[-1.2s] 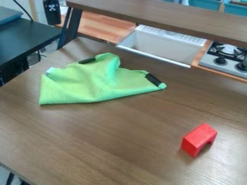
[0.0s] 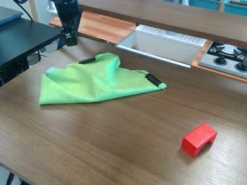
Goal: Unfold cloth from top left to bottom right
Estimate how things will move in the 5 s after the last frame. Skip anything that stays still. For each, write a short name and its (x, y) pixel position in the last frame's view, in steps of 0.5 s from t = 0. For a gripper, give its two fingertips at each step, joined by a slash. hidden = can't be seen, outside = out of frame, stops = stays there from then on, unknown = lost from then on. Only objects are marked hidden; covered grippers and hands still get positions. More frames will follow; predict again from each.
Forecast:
black robot gripper: (73, 45)/(70, 39) (83, 56)/(82, 49) (91, 63)/(89, 54) (94, 63)/(93, 55) (95, 57)/(93, 49) (93, 53)/(91, 45) (91, 55)/(89, 48) (90, 62)/(88, 55) (90, 64)/(88, 59) (89, 64)/(88, 61) (88, 58)/(87, 55)

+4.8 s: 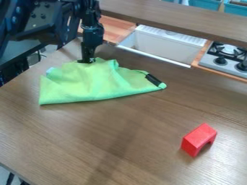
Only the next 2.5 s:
green cloth: (95, 81) (95, 77) (96, 80) (99, 84) (96, 89) (100, 102)
black robot gripper: (89, 63)/(87, 60) (88, 50)/(86, 47) (90, 59)/(88, 56) (84, 81)/(84, 77) (82, 114)/(83, 109) (85, 135)/(85, 130)

